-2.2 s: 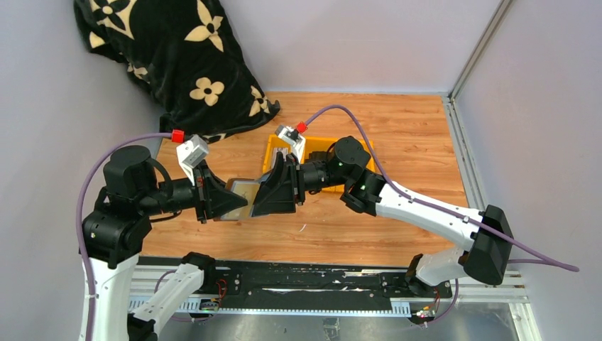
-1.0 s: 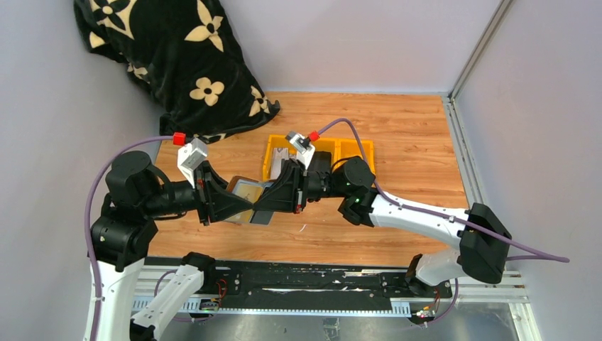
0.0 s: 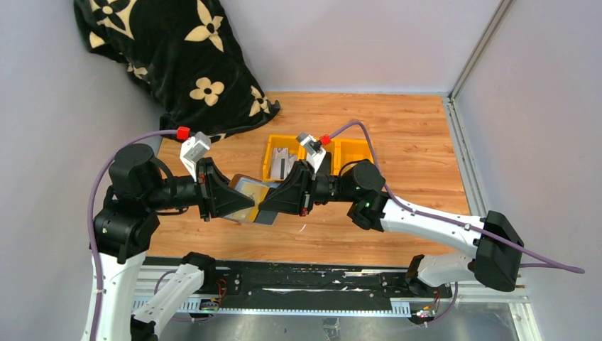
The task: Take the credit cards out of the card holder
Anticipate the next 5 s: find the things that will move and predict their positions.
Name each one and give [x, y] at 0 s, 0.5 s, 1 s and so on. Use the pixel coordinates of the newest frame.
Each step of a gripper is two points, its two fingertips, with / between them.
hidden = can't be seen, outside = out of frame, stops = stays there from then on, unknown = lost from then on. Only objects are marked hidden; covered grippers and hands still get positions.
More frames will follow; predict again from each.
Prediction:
brown card holder with grey sleeves: [250, 197] [249, 193] [251, 191] [250, 189] [248, 189] [247, 187] [241, 185] [241, 191] [241, 195] [241, 197] [243, 201]
gold credit card: [250, 202] [248, 198] [251, 197] [251, 195] [250, 194] [262, 194] [320, 165] [354, 163] [354, 168] [355, 170] [353, 173]
black credit card: [269, 209] [265, 203] [268, 202] [268, 201] [267, 198] [259, 194] [251, 190] [251, 196] [251, 200] [250, 203] [251, 207]
robot's left gripper: [254, 198]/[255, 200] [252, 194]/[253, 196] [252, 193]/[253, 195] [252, 191]/[253, 193] [250, 191]/[251, 193] [249, 188]/[250, 190] [237, 182]/[238, 184] [236, 191]/[238, 193] [236, 195]/[237, 197] stops
robot's right gripper: [259, 204]/[259, 204] [255, 200]/[253, 195] [257, 195]/[257, 195] [259, 195]/[258, 193] [256, 190]/[254, 187] [265, 188]/[265, 188] [327, 162]/[327, 162] [362, 164]/[362, 164] [356, 166]/[356, 166] [354, 167]/[355, 167] [353, 155]/[366, 154]

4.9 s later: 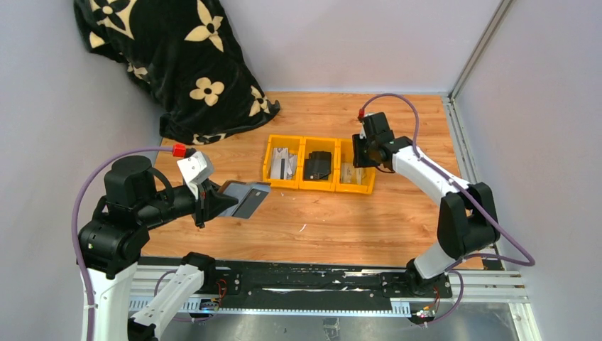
brown card holder with grey sleeves: [242, 198] [246, 210] [247, 222] [245, 223] [246, 219] [251, 217] [252, 217] [253, 217] [252, 210] [249, 218] [245, 229]
black credit card: [250, 203] [254, 217] [255, 228] [257, 229] [262, 227] [268, 228] [268, 226] [266, 224] [263, 220] [252, 231] [246, 243]
robot's left gripper: [237, 196]/[239, 199] [241, 207]/[242, 210] [241, 221]/[242, 224] [240, 221]/[242, 230] [239, 223]/[240, 229] [236, 225]/[238, 232] [239, 223]/[239, 224] [238, 222]/[239, 223] [235, 211]/[243, 239] [242, 217]/[243, 225] [244, 229]/[244, 231]
robot's right gripper: [355, 163]/[363, 162] [289, 177]/[295, 154] [246, 227]/[243, 203] [245, 220]/[245, 220] [266, 208]/[266, 208] [262, 208]/[262, 208] [260, 214]/[259, 201] [251, 221]/[249, 206] [252, 211]/[252, 211] [248, 217]/[248, 217] [243, 228]/[239, 208]

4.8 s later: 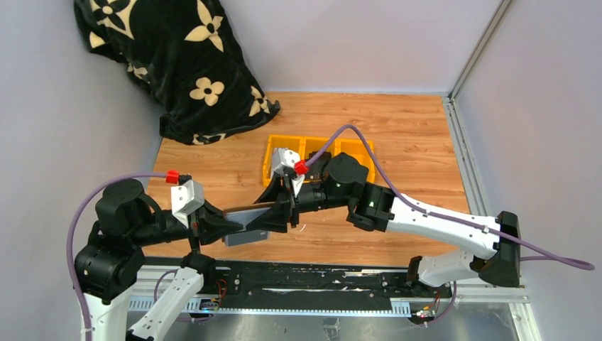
brown card holder with grey sleeves: [247, 222] [244, 230] [246, 223] [253, 210] [256, 204] [260, 205] [260, 206] [260, 208] [260, 208] [263, 209] [266, 205]
black credit card: [246, 237] [245, 243] [245, 234] [245, 219] [245, 211] [246, 210] [246, 210] [247, 210] [249, 209] [251, 210] [254, 207]
robot's left gripper: [243, 222]/[243, 224] [244, 230]/[244, 231] [239, 210]/[246, 246] [251, 202]/[256, 228] [252, 207]/[254, 218] [250, 209]/[251, 212] [248, 214]/[248, 218] [248, 214]/[251, 230] [249, 217]/[250, 227] [252, 214]/[253, 229] [255, 211]/[256, 214]
robot's right gripper: [245, 226]/[244, 213] [252, 236]/[248, 221] [259, 219]/[259, 218] [267, 209]/[267, 208] [269, 204]/[269, 203] [261, 193]/[265, 181] [268, 210]/[268, 209] [272, 205]/[272, 205] [275, 206]/[275, 206] [277, 207]/[277, 207] [280, 212]/[279, 206]

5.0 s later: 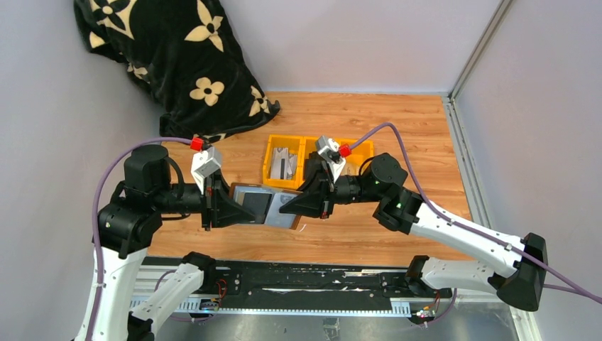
brown card holder with grey sleeves: [266, 206] [261, 190] [260, 190] [260, 192] [256, 198] [257, 201] stops
black credit card: [254, 208] [251, 192] [253, 192] [253, 195] [249, 200] [252, 205] [256, 207] [255, 206] [253, 205] [253, 208] [256, 210]
robot's left gripper: [255, 211]/[256, 214] [250, 197]/[251, 199] [255, 200]/[256, 201] [254, 203]/[255, 205] [254, 207]/[255, 213] [255, 211]/[256, 215] [256, 212]/[256, 216] [256, 212]/[256, 216] [255, 209]/[256, 212] [255, 212]/[254, 221] [256, 213]/[255, 219]
robot's right gripper: [279, 209]/[279, 208] [297, 191]/[302, 173] [267, 204]/[269, 191] [263, 201]/[262, 193] [257, 197]/[257, 197] [263, 201]/[263, 201] [267, 204]/[267, 204] [274, 211]/[272, 208] [264, 213]/[262, 209] [260, 213]/[260, 213] [265, 216]/[265, 216]

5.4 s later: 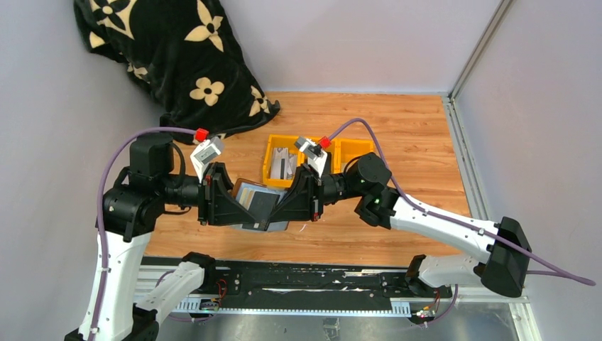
brown card holder with grey sleeves: [260, 204] [259, 203] [259, 201] [257, 193] [249, 190] [245, 201] [242, 205] [241, 210] [242, 214] [252, 214] [257, 217]
black credit card: [260, 211] [263, 210] [266, 208] [282, 194] [304, 174] [317, 161] stops
robot's left gripper: [256, 214]/[255, 219] [256, 214]/[255, 218] [255, 209]/[255, 213] [251, 200]/[252, 203] [237, 193]/[239, 197] [232, 206]/[234, 210] [228, 210]/[230, 214] [227, 213]/[229, 218] [228, 218]/[230, 222] [241, 216]/[241, 220] [248, 219]/[248, 223]
robot's right gripper: [269, 218]/[269, 218] [273, 220]/[272, 217] [269, 211]/[269, 211] [285, 202]/[285, 202] [311, 172]/[311, 172] [316, 161]/[316, 161] [316, 161]/[316, 161] [317, 159]/[319, 159] [304, 141]/[319, 139] [269, 222]/[266, 202] [293, 199]/[300, 188]

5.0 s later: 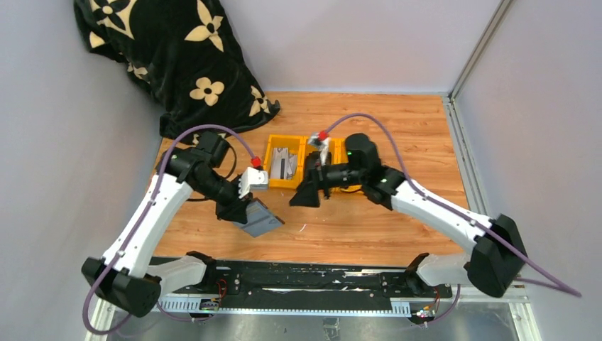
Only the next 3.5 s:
brown card holder with grey sleeves: [257, 217] [258, 204] stops
robot's left gripper: [247, 218]/[247, 222] [252, 200]/[253, 203] [250, 197]/[253, 214] [247, 184]/[251, 213] [210, 154]/[231, 171] [210, 161]/[235, 168] [208, 166]/[232, 169] [211, 162]/[237, 165]
robot's right gripper: [290, 202]/[296, 190] [335, 174]/[347, 171] [336, 174]/[351, 174] [349, 163]/[368, 165] [394, 150]/[421, 157] [416, 174]/[442, 184] [413, 175]/[438, 183] [403, 170]/[429, 174]

